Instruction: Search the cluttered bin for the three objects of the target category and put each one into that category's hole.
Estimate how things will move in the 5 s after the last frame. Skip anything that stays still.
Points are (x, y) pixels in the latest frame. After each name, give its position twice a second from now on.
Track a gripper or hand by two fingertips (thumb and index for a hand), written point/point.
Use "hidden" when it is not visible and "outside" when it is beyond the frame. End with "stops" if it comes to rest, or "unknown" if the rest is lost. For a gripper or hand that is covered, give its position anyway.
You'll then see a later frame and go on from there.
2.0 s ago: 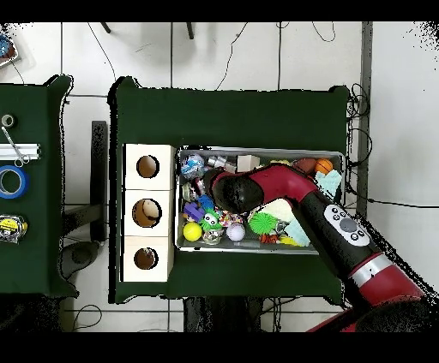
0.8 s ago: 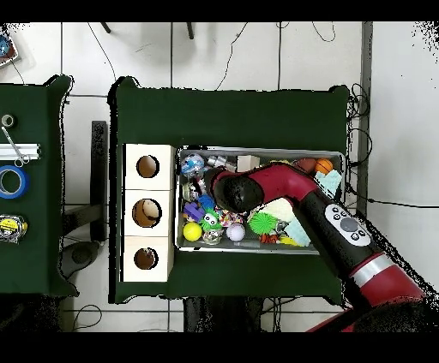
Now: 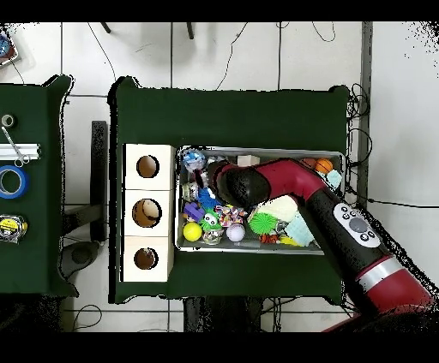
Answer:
blue and white patterned ball: (195, 160) (195, 152) (204, 145) (221, 143) (230, 146) (206, 159) (169, 169) (145, 172) (148, 172) (166, 175) (164, 193)
gripper: (201, 167)/(206, 165) (204, 162)/(208, 160) (212, 156)/(217, 154) (235, 156)/(240, 155) (240, 162)/(245, 162) (217, 175)/(222, 174) (177, 185)/(182, 183) (153, 187)/(158, 186) (159, 184)/(163, 183) (173, 187)/(177, 186) (170, 203)/(174, 202)

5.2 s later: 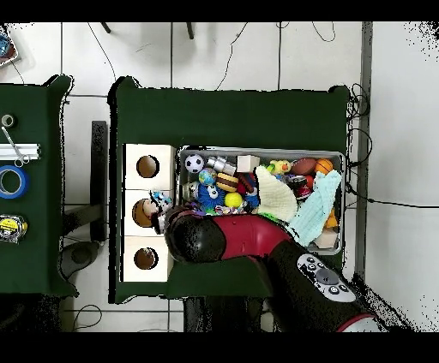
blue and white patterned ball: (161, 201) (154, 207) stops
gripper: (165, 213)/(169, 212) (161, 219)/(166, 218) (161, 215)/(165, 214) (161, 215)/(165, 214) (154, 218)/(168, 214) (154, 218)/(168, 214) (152, 222)/(167, 219) (156, 230)/(172, 228) (164, 216)/(181, 214) (177, 202)/(193, 201) (185, 203)/(200, 201)

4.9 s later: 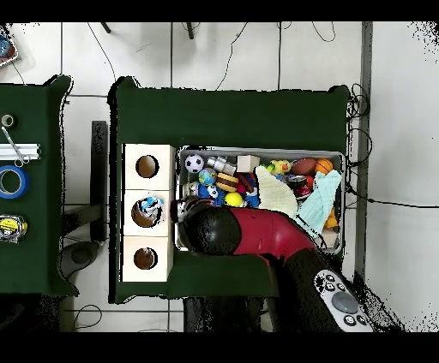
blue and white patterned ball: (152, 208) (152, 208) (152, 208) (149, 209) (148, 210) (147, 211) (144, 212) (143, 211) (146, 210) hidden hidden
hand on the left: outside outside outside outside outside outside outside outside (199, 90)/(192, 93) (207, 75)/(200, 77) outside
gripper: (184, 202)/(199, 200) (185, 204)/(199, 202) (174, 205)/(188, 203) (170, 209)/(184, 207) (170, 209)/(184, 207) (170, 210)/(184, 207) (163, 210)/(177, 207) (162, 208)/(176, 206) (162, 212)/(177, 209) (162, 201)/(178, 198) (170, 189)/(186, 187)

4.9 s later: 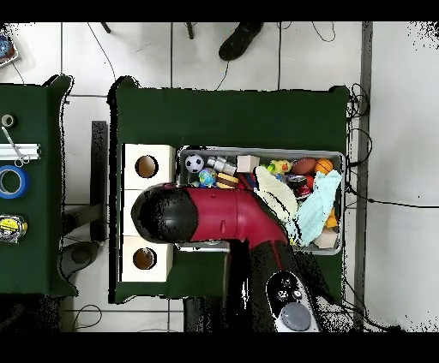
orange toy brick: hidden (281, 55) (215, 179) stops
cream knitted cloth: (276, 196) hidden (276, 196) (276, 196) (276, 196) (276, 196) (276, 196) (276, 196) (273, 197) (269, 198) (266, 198)
hand on the right: outside (292, 38)/(294, 49) (296, 47)/(292, 58) outside outside outside outside outside outside outside outside
gripper: (166, 193)/(182, 190) (213, 165)/(229, 166) (261, 162)/(276, 165) (293, 178)/(307, 182) (300, 188)/(314, 193) (306, 186)/(319, 190) (301, 185)/(313, 189) (292, 177)/(303, 181) (290, 162)/(301, 166) (279, 162)/(290, 166) (277, 165)/(288, 169)

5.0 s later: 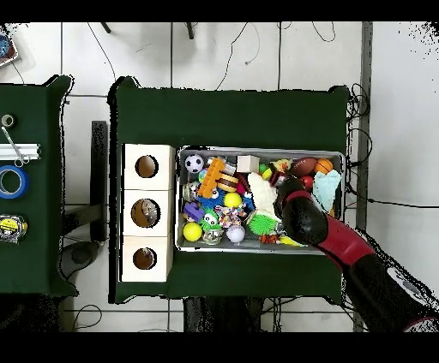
gripper: (277, 165)/(287, 169) (281, 166)/(292, 170) (290, 161)/(300, 165) (288, 156)/(299, 160) (287, 156)/(298, 161) (282, 156)/(293, 161) (282, 156)/(292, 161) (276, 158)/(287, 162) (276, 158)/(287, 162) stops

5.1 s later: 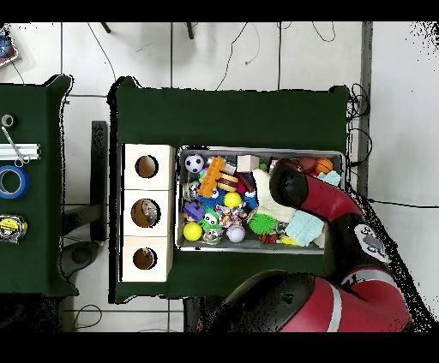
gripper: (280, 160)/(292, 163) (284, 162)/(296, 166) (284, 162)/(296, 166) (284, 163)/(296, 168) (285, 163)/(295, 169) (285, 162)/(296, 169) (286, 163)/(296, 170) (287, 163)/(296, 171) (287, 164)/(296, 172) (287, 165)/(296, 172) (295, 171)/(296, 172)

